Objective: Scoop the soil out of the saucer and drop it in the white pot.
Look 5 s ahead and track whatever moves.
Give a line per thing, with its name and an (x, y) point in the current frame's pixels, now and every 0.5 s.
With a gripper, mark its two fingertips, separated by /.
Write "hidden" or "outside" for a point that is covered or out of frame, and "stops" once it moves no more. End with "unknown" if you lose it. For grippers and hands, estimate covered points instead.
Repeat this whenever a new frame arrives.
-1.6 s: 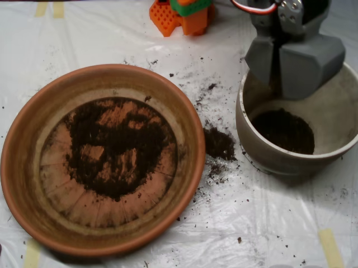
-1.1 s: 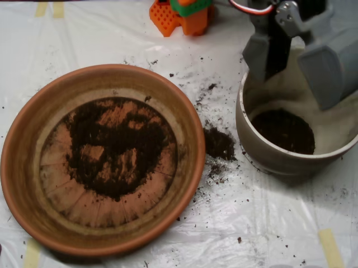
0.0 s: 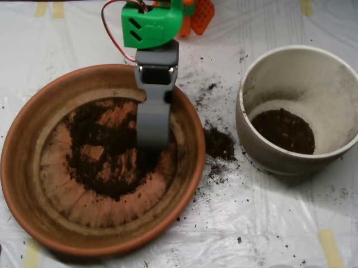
gripper: (159, 114)/(153, 148) (152, 135)/(147, 173) (151, 141)/(147, 180) (149, 145)/(145, 181) (144, 158)/(142, 174) (142, 164)/(142, 165) (158, 133)/(158, 134) (195, 100)/(195, 100) (294, 84)/(296, 84) (289, 97)/(333, 114) (196, 86)/(192, 97)

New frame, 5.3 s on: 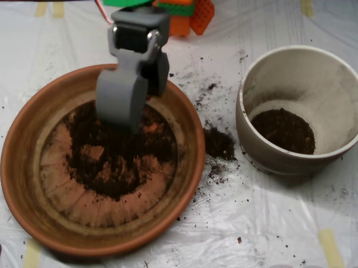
gripper: (139, 105)/(117, 125) (98, 116)/(69, 135) (81, 127)/(65, 139) (68, 132)/(65, 134) (52, 131)/(51, 131) (123, 102)/(123, 103) (239, 64)/(239, 64) (293, 83)/(317, 88) (250, 82)/(289, 104) (136, 95)/(127, 129) (127, 105)/(114, 137)

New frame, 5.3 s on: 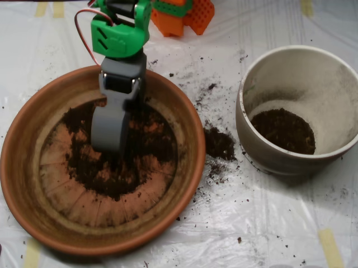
gripper: (124, 115)/(105, 153) (128, 135)/(110, 182) (130, 154)/(114, 207) (128, 157)/(114, 208) (125, 152)/(118, 183) (121, 148)/(117, 162) (123, 153)/(123, 153) (148, 126)/(148, 126) (205, 99)/(205, 99) (305, 77)/(306, 78) (291, 79)/(349, 93)

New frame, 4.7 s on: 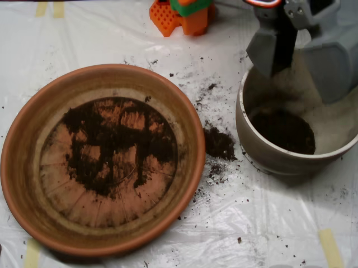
gripper: (300, 80)/(342, 87) (266, 76)/(313, 91) (140, 98)/(116, 129) (111, 120)/(82, 163) (107, 140)/(81, 190) (110, 146)/(97, 182) (109, 138)/(101, 158) (106, 130)/(104, 134) (114, 124)/(113, 125) (164, 96)/(165, 96) (237, 68)/(238, 69)

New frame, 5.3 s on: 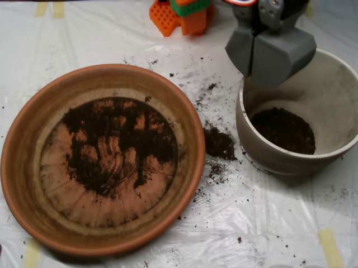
gripper: (275, 78)/(276, 78) (293, 84)/(294, 84) (314, 78)/(343, 81) (288, 80)/(322, 86) (167, 100)/(167, 118) (136, 118)/(139, 154) (150, 124)/(161, 169) (149, 131)/(166, 169) (143, 125)/(159, 147) (156, 135)/(157, 137) (182, 135)/(182, 135)

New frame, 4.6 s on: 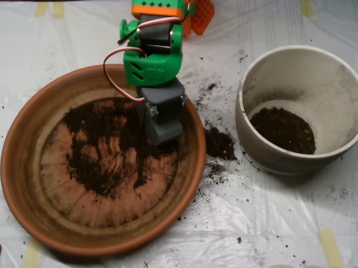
gripper: (161, 136)/(161, 137) (186, 131)/(186, 131) (179, 112)/(179, 112) (233, 59)/(234, 59) (297, 84)/(310, 86) (268, 90)/(315, 107) (136, 100)/(118, 134) (116, 100)/(90, 137) (117, 106)/(89, 147) (106, 117)/(74, 155) (96, 134)/(67, 179)

